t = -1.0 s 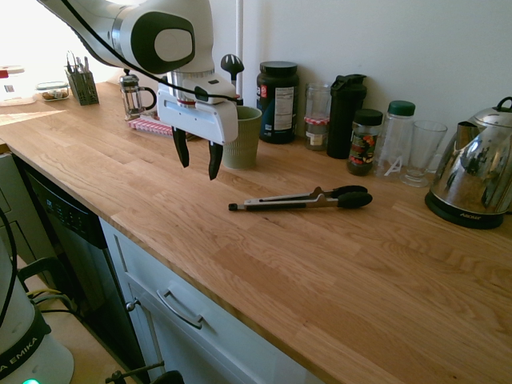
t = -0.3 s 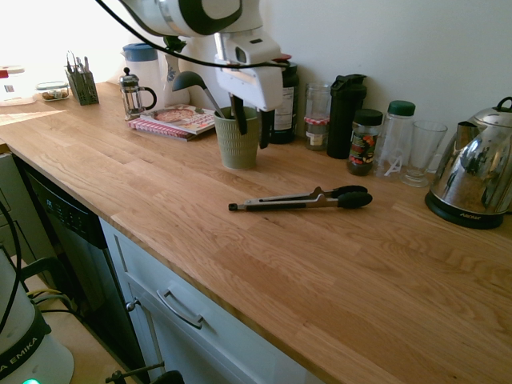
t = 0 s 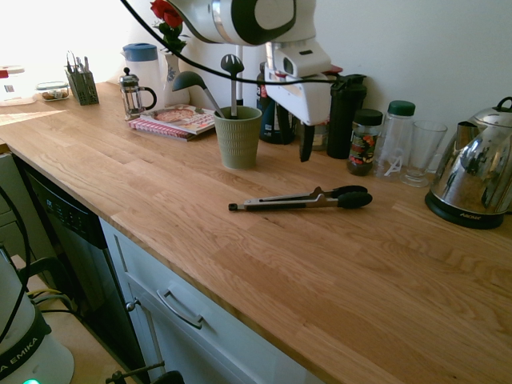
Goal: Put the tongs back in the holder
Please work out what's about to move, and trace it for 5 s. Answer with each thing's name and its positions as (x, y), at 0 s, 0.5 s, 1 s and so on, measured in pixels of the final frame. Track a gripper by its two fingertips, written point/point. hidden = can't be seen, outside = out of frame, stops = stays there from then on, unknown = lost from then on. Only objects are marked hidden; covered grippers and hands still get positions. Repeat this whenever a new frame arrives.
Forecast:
black and silver tongs: (309, 199) (309, 199) (309, 199) (309, 199) (308, 199) (310, 194) (310, 143) (293, 72) (265, 57) (243, 50) (249, 80)
gripper: (302, 154)/(285, 138) (329, 183)/(314, 163) (326, 191)/(310, 171) (321, 193)/(308, 176) (322, 194)/(314, 184) (322, 192)/(320, 188) (321, 133)/(321, 133) (276, 29)/(276, 29) outside (236, 37)/(236, 37) (244, 66)/(244, 66)

